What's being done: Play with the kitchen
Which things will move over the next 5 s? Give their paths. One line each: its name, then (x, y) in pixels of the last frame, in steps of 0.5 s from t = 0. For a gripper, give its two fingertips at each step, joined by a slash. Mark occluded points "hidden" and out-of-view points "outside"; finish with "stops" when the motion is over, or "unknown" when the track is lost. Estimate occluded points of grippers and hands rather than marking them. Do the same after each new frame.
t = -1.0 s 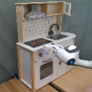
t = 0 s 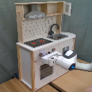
gripper: (42, 55)/(48, 53) (40, 56)/(46, 53) (37, 56)/(42, 54) (38, 55)/(41, 54) (40, 55)/(40, 55) stops

